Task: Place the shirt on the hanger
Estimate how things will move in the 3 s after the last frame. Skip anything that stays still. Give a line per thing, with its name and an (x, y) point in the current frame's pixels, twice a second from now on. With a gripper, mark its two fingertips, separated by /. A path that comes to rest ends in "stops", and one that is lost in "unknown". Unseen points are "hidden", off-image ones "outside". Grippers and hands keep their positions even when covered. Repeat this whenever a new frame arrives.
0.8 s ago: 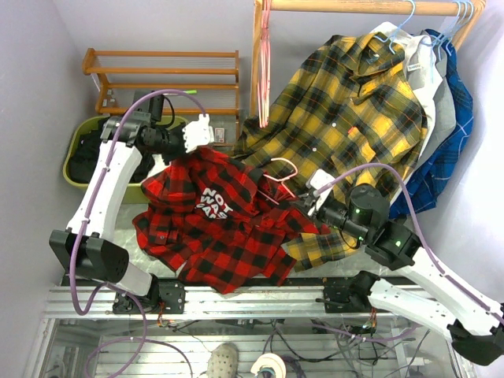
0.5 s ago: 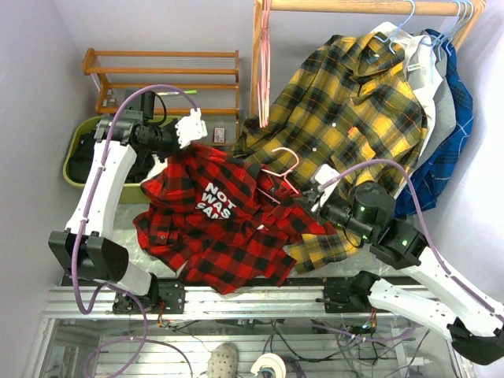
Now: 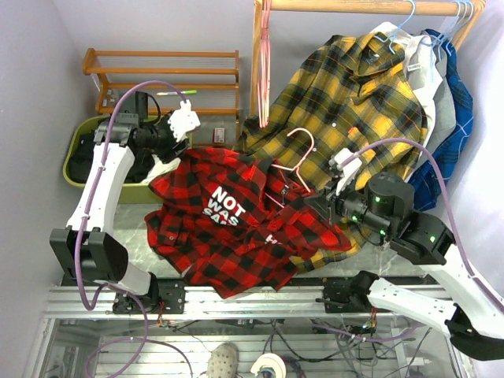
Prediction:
red and black plaid shirt: (241, 219) (247, 220) (261, 207) (278, 180) (291, 160) (305, 145) (306, 134)
pink wire hanger: (287, 180) (304, 182) (318, 144) (330, 97) (344, 73) (364, 58) (350, 43)
robot's left gripper: (177, 138)/(184, 154) (160, 114)/(182, 133) (123, 112)/(156, 123) (128, 124)/(159, 135) (132, 128)/(162, 138) (134, 131)/(164, 142) (135, 132)/(165, 142)
robot's right gripper: (307, 197)/(308, 196) (316, 199)/(318, 198) (335, 158)/(336, 158) (341, 111)/(343, 111) (354, 85)/(356, 85) (373, 74)/(375, 74) (358, 56)/(360, 55)

